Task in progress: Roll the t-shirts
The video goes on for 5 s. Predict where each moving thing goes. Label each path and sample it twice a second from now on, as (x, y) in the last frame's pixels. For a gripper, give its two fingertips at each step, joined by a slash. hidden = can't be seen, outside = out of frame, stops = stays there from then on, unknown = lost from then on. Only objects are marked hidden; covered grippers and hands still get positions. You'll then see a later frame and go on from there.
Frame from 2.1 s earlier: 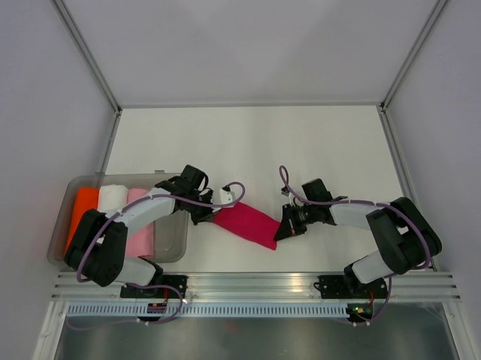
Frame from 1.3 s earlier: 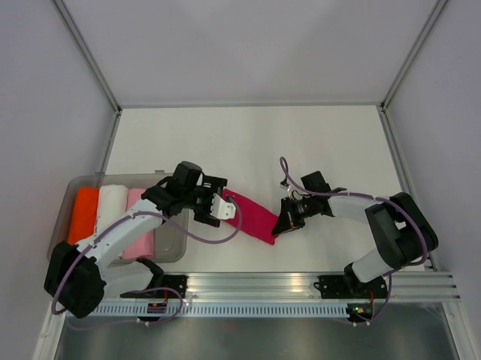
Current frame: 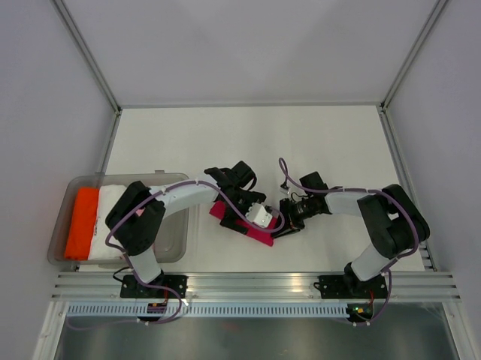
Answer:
crimson rolled t-shirt: (243, 223) (243, 223) (243, 222) (243, 222) (242, 219) (241, 220) (242, 220) (243, 220) (238, 210) (232, 190) (218, 166)
robot's left gripper: (250, 209)/(239, 230) (248, 211)/(238, 232) (248, 211)/(240, 233) (248, 210)/(241, 231) (247, 196)/(240, 220) (251, 205)/(243, 228) (251, 204)/(244, 226) (247, 214)/(245, 220) (242, 209)/(243, 214) (234, 188)/(237, 192) (228, 164)/(232, 167)
robot's right gripper: (272, 235)/(274, 235) (278, 224)/(290, 230) (268, 226)/(280, 234) (267, 226)/(271, 230) (270, 224)/(270, 224) (269, 222)/(269, 222) (269, 222)/(269, 222) (274, 213)/(278, 217) (286, 214)/(291, 218) stops

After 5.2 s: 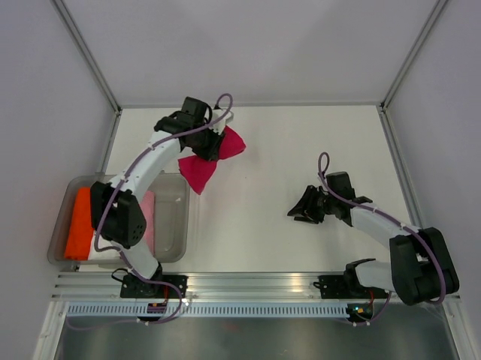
crimson rolled t-shirt: (210, 157) (151, 165) (151, 205) (158, 211) (166, 216) stops
robot's left gripper: (213, 155)/(217, 158) (148, 165)/(153, 166) (148, 200)/(153, 200) (162, 206)/(167, 205) (163, 208)/(180, 208) (142, 198)/(149, 199) (149, 235)/(157, 238) (154, 236)/(163, 242) (157, 199)/(160, 201) (154, 187)/(158, 188) (156, 189)/(163, 191)

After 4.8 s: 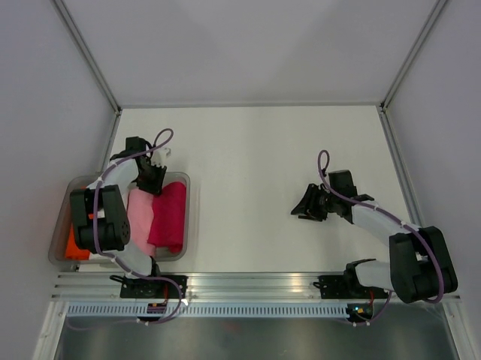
robot's left gripper: (157, 193)/(161, 194) (147, 177)/(156, 180) (147, 224)/(152, 226) (147, 229)/(153, 233) (157, 230)/(163, 238) (158, 233)/(161, 242) (157, 216)/(160, 225) (175, 234)/(179, 243) (174, 236)/(177, 246) (166, 203)/(173, 211) (118, 165)/(133, 165)
robot's right gripper: (292, 212)/(298, 215) (293, 212)/(299, 215) (252, 176)/(258, 176) (192, 197)/(197, 198) (187, 196)/(190, 197) (187, 197)/(190, 198) (187, 196)/(190, 197) (190, 195)/(193, 196) (190, 196)/(193, 196) (197, 189)/(200, 189) (223, 165)/(228, 164)

